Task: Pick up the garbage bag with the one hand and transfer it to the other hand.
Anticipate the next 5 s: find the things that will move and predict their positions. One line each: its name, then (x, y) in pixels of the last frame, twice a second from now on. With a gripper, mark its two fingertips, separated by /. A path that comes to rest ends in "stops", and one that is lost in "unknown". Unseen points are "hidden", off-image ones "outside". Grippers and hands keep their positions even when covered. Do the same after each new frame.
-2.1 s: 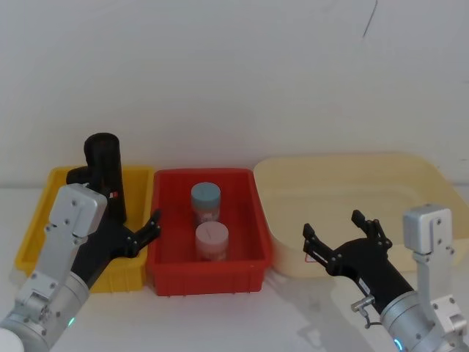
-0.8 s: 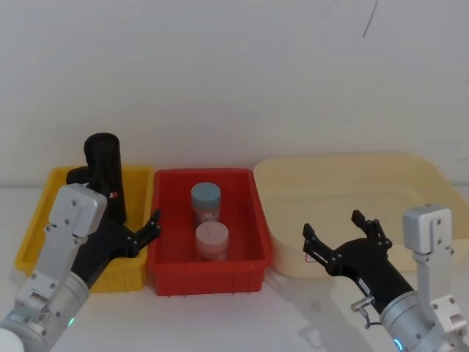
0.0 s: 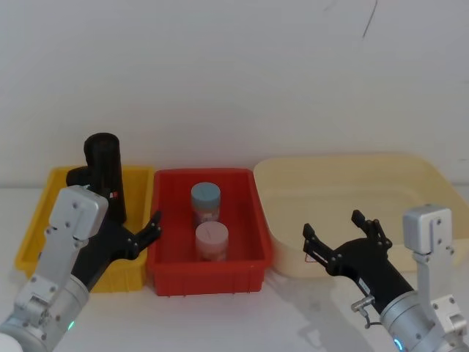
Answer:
black garbage bag roll: (90, 213) (90, 213) (90, 213) (90, 213) (90, 213) (90, 213) (90, 213) (90, 213) (90, 213) (93, 211) (110, 198)
robot's left gripper: (113, 192)/(160, 217) (102, 202)/(153, 227) (66, 214)/(122, 231) (44, 215)/(100, 227) (41, 209)/(95, 219) (50, 198)/(101, 208) (57, 191)/(106, 202) (60, 191)/(107, 201) (67, 190)/(111, 200) (86, 190)/(112, 196) (106, 179)/(128, 187)

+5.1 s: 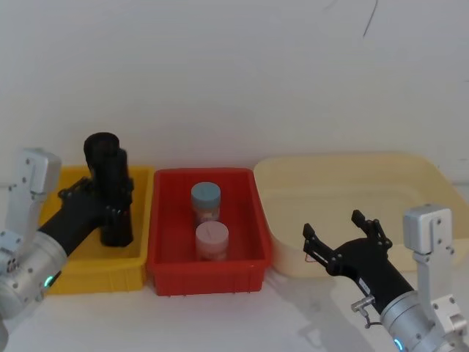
black garbage bag roll: (113, 197) (161, 167) (213, 143) (262, 146) (291, 151) (294, 152) (297, 154) (298, 154) stops
robot's left gripper: (111, 175)/(132, 183) (153, 136)/(175, 149) (217, 118)/(237, 136) (282, 124)/(300, 143) (300, 127)/(318, 146) (304, 129)/(322, 148) stops
robot's right gripper: (306, 230)/(352, 215) (306, 230)/(352, 215) (306, 230)/(353, 215) (306, 230)/(353, 215) (306, 230)/(353, 215) (300, 227)/(346, 208) (283, 224)/(329, 199) (276, 212)/(322, 187) (272, 203)/(317, 179) (266, 195)/(308, 174) (275, 184)/(299, 173)

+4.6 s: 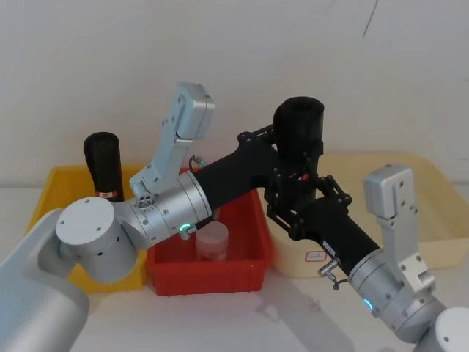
black garbage bag roll: (298, 154) (301, 151) (304, 149) (319, 142) (351, 137) (370, 173) (378, 202) (357, 211) (332, 228) (325, 242) (325, 242)
robot's left gripper: (306, 130)/(324, 148) (306, 129)/(323, 148) (300, 124)/(330, 155) (297, 121)/(332, 158) (297, 121)/(332, 158) (297, 121)/(332, 158) (296, 122)/(332, 158) (274, 121)/(312, 157) (231, 133)/(273, 167) (196, 143)/(242, 176) (164, 151)/(215, 183)
robot's right gripper: (266, 193)/(306, 173) (277, 183)/(299, 173) (281, 179)/(303, 169) (294, 170)/(317, 162) (325, 163)/(347, 159) (366, 159)/(388, 157) (368, 163)/(407, 160) (340, 173)/(386, 165) (302, 164)/(347, 152) (265, 158)/(310, 140) (225, 204)/(265, 174)

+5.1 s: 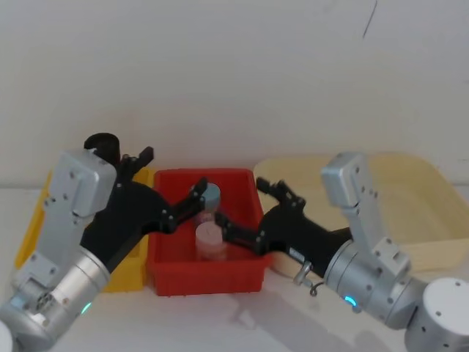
small jar with pink lid: (212, 242) (212, 242) (212, 242) (212, 242) (212, 242) (212, 242) (212, 242) (213, 241) (215, 239) (240, 204) (265, 169)
robot's left gripper: (156, 152)/(207, 184) (124, 160)/(180, 188) (114, 163)/(171, 190) (110, 164)/(168, 191) stops
robot's right gripper: (217, 216)/(257, 183) (196, 252)/(232, 213) (188, 248)/(225, 213) (179, 246)/(215, 216) (180, 239)/(215, 213) (190, 234)/(224, 211) (194, 237)/(227, 215) (194, 236)/(225, 217) (200, 233)/(221, 220) (204, 221)/(226, 210) (231, 163)/(255, 155)

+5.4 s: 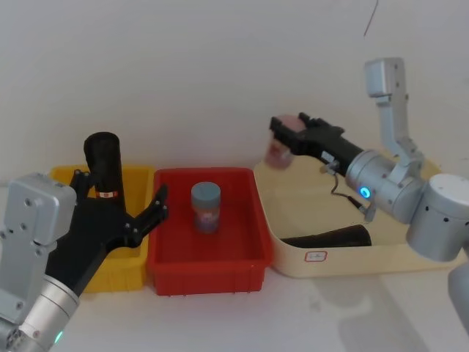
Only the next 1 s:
small jar with pink lid: (284, 142) (297, 168) (309, 193)
robot's right gripper: (272, 123)/(297, 119) (300, 141)/(325, 135) (298, 172)/(324, 165)

